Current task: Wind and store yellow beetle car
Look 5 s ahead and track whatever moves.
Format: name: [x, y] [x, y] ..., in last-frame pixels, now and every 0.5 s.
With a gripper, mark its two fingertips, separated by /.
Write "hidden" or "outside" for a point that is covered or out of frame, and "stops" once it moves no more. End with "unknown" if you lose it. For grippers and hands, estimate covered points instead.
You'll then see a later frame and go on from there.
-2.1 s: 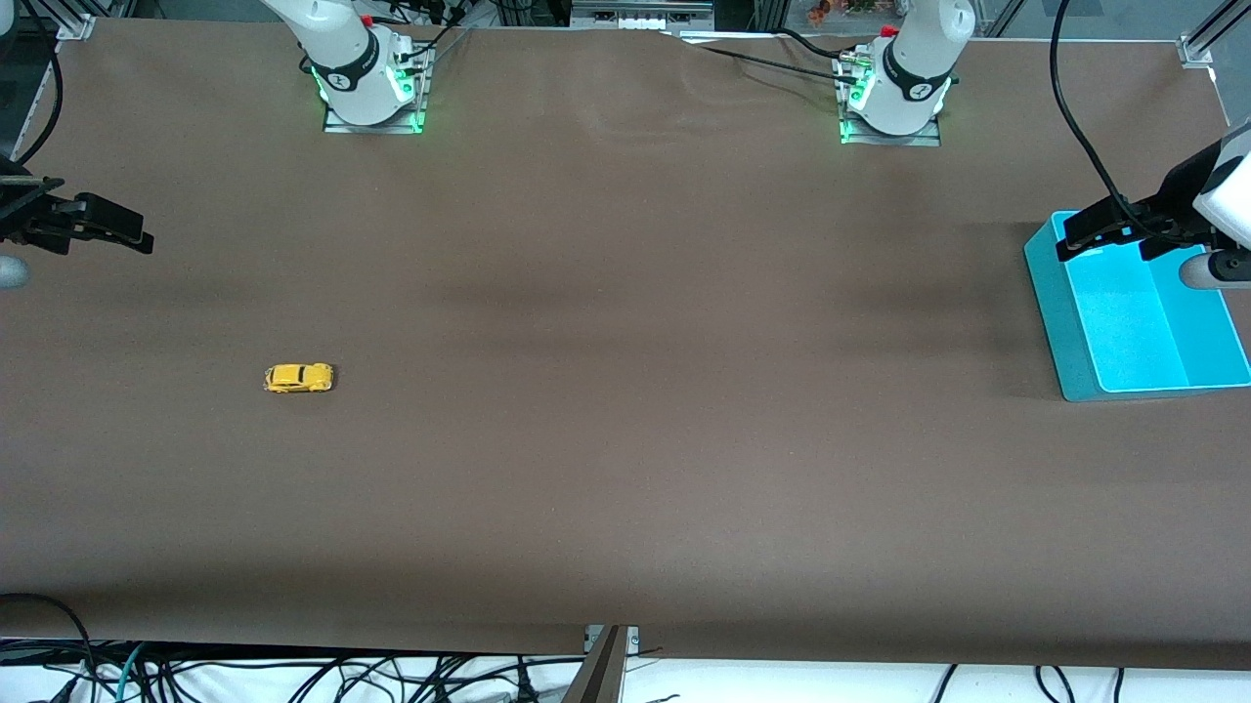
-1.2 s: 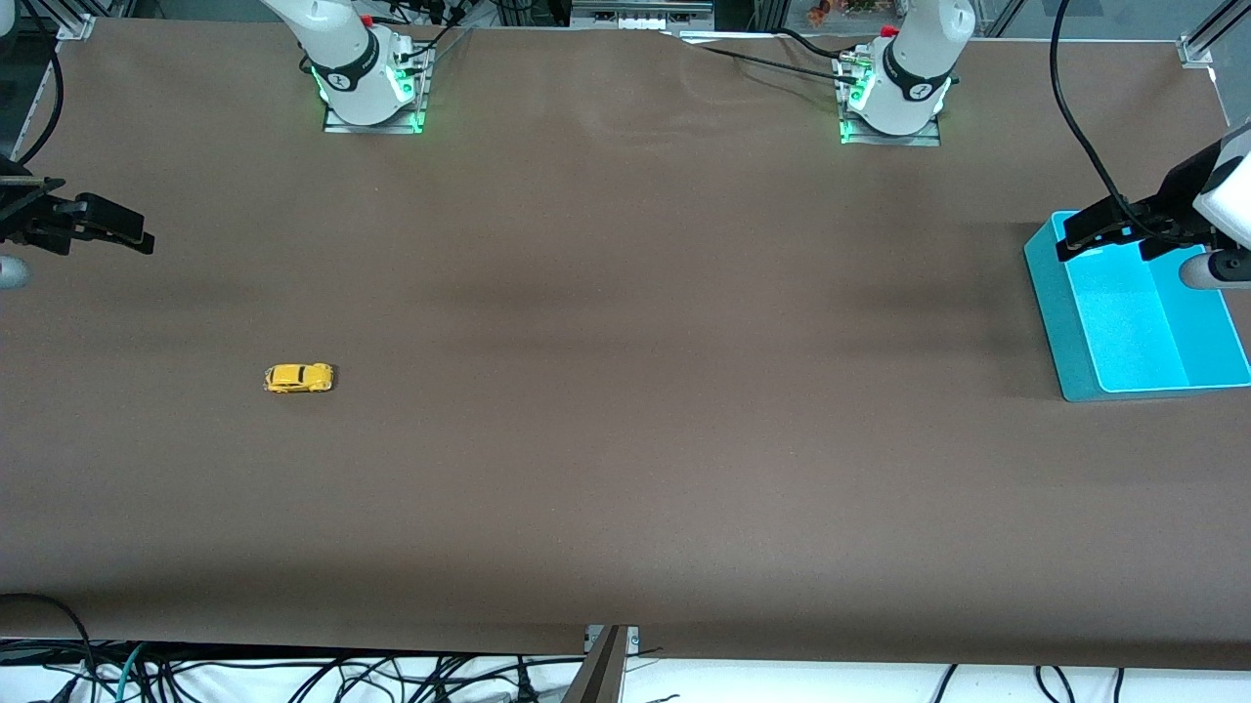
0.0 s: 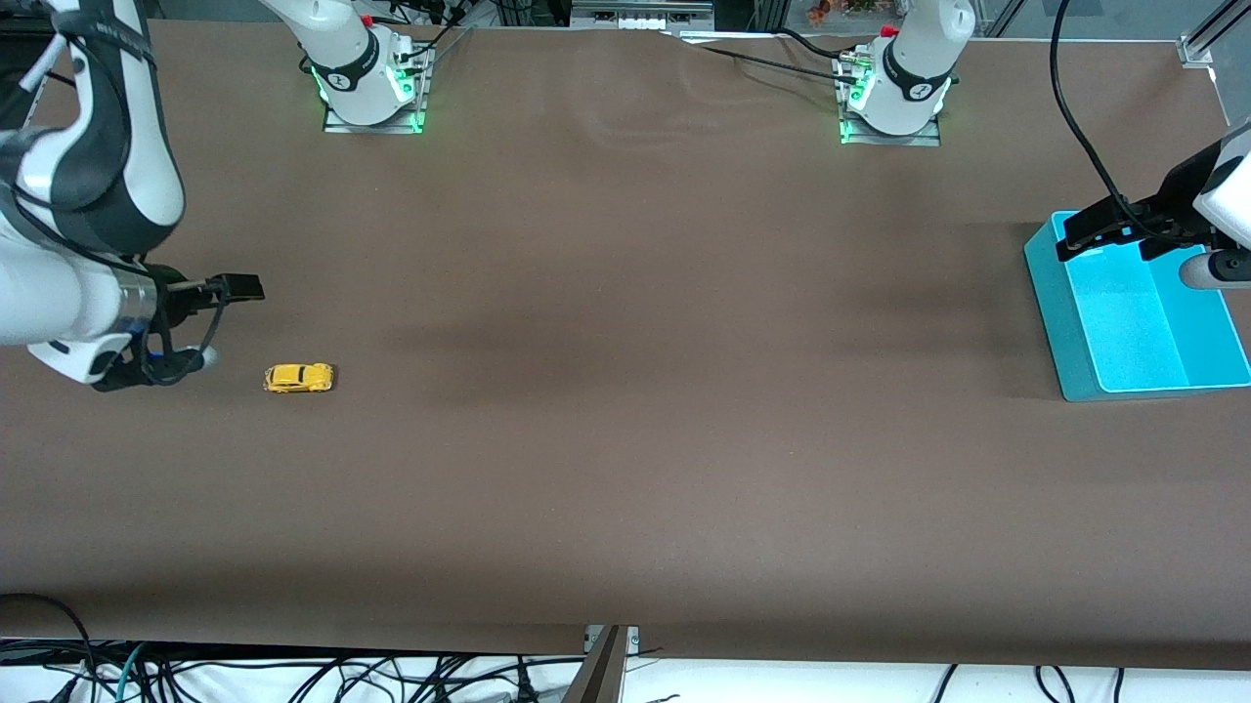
robot's right gripper: [196, 308]/[257, 293] [246, 370]/[290, 336] [265, 412]/[293, 363] [275, 420]/[290, 370] [276, 411]/[290, 362] [279, 397]/[290, 358] [282, 386]/[287, 367] [300, 388]/[304, 369] [311, 389]/[314, 370] [262, 391]/[265, 372] [221, 392]/[225, 373]

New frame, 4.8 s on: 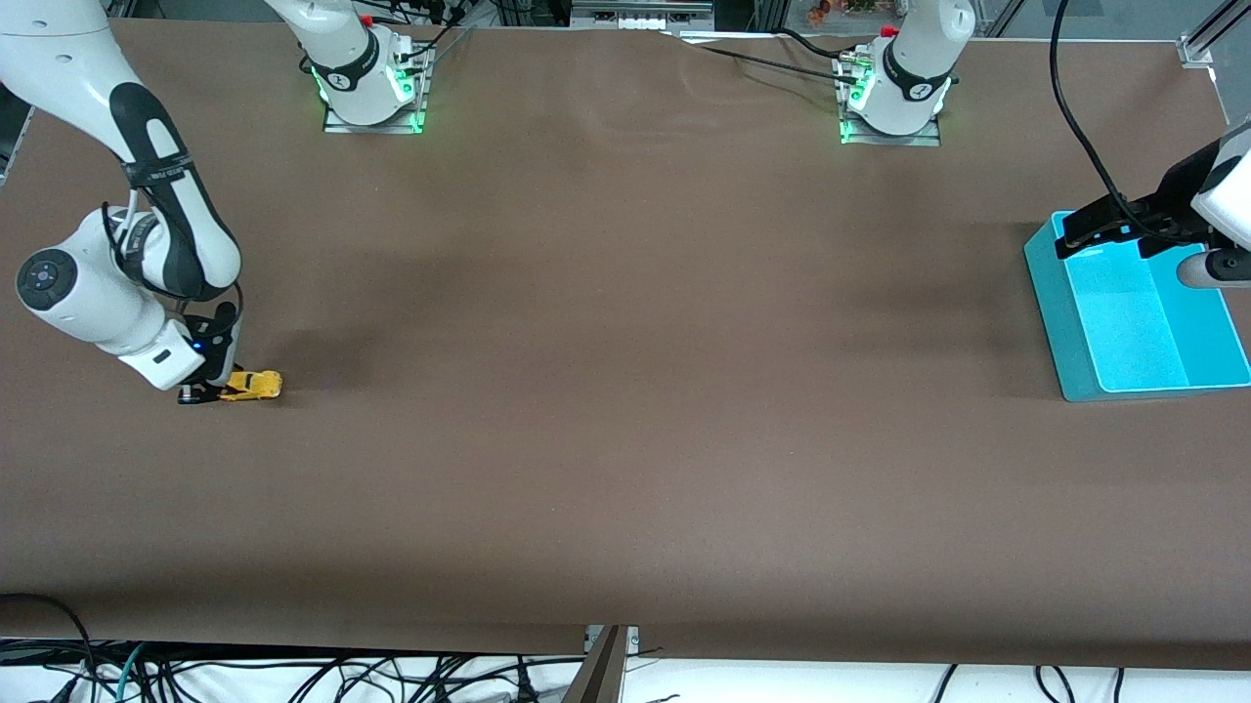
yellow beetle toy car: [248, 385] [318, 384] [388, 383] [512, 382] [757, 378] [932, 374] [1012, 372] [1024, 371] stops
robot's left gripper: [1062, 250]/[1137, 248] [1062, 250]/[1137, 248] [1062, 250]/[1137, 248] [1062, 250]/[1137, 248] [1062, 250]/[1137, 248] [1063, 250]/[1138, 248] [1064, 250]/[1139, 248] [1061, 253]/[1135, 251] [1017, 303]/[1082, 299] [1012, 333]/[1073, 338] [1014, 325]/[1063, 358]
robot's right gripper: [230, 391]/[234, 373] [222, 392]/[226, 373] [233, 416]/[241, 369] [230, 422]/[238, 374] [226, 431]/[235, 381] [208, 431]/[226, 378] [163, 414]/[204, 364] [158, 371]/[214, 339] [155, 298]/[221, 282] [121, 292]/[194, 279] [37, 272]/[119, 266]

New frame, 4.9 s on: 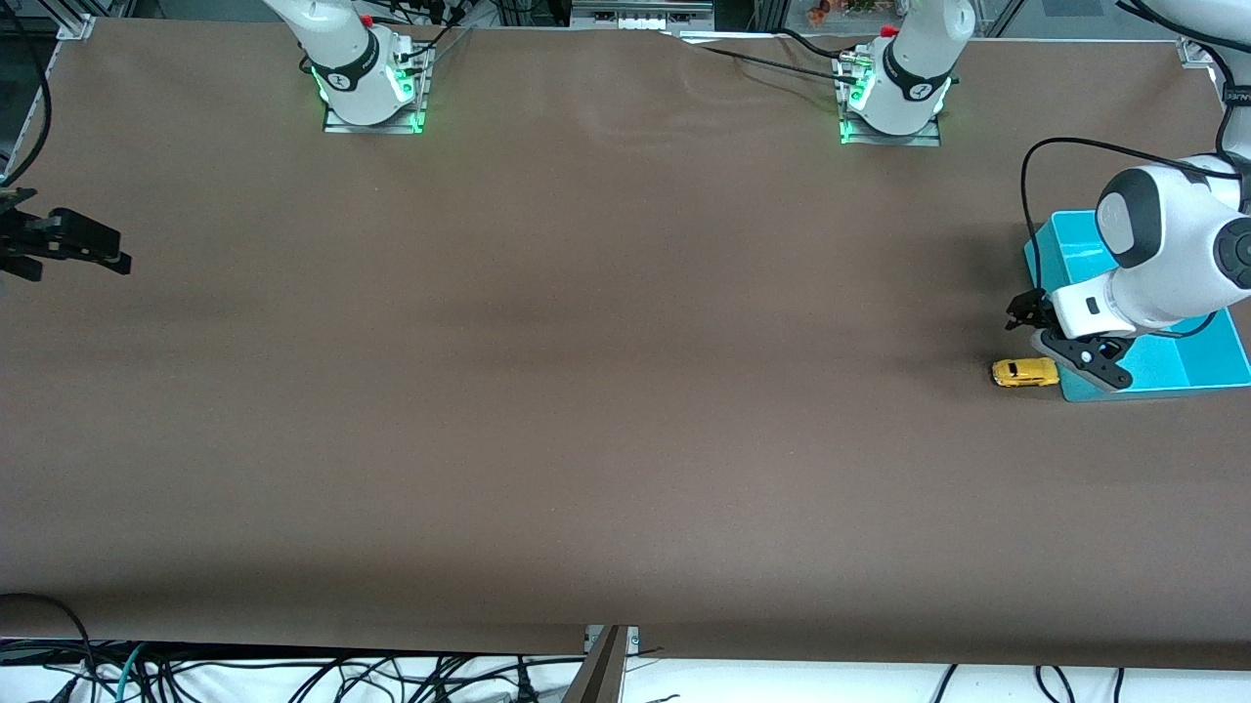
yellow beetle toy car: [1024, 371] [1024, 371] [1024, 370] [1024, 368] [1028, 369] [1045, 375] [1129, 328] [1115, 299] [1101, 270] stops
robot's left gripper: [1012, 325]/[1063, 355] [1020, 334]/[1047, 380] [1024, 332]/[1041, 380] [1022, 339]/[1036, 378] [1031, 357]/[1040, 378] [1055, 361]/[1065, 385] [1139, 315]/[1150, 339] [1146, 267]/[1153, 289] [1108, 252]/[1113, 273] [1102, 244]/[1111, 276] [1131, 233]/[1148, 281]
robot's right gripper: [44, 273]/[125, 267] [43, 258]/[124, 254] [61, 250]/[140, 250] stops

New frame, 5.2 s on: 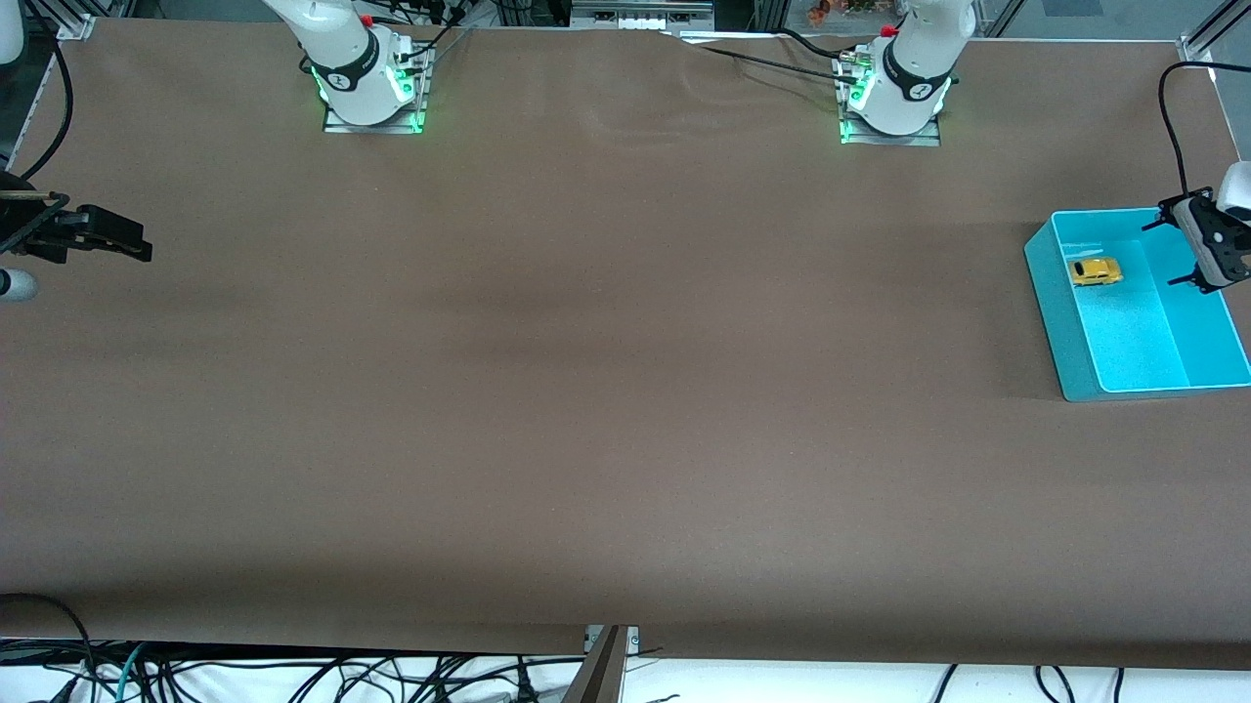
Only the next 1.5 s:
robot's left gripper: [1149, 230]/[1173, 279] [1158, 241]/[1205, 286] [1106, 261]/[1168, 295] [1027, 261]/[1097, 277]

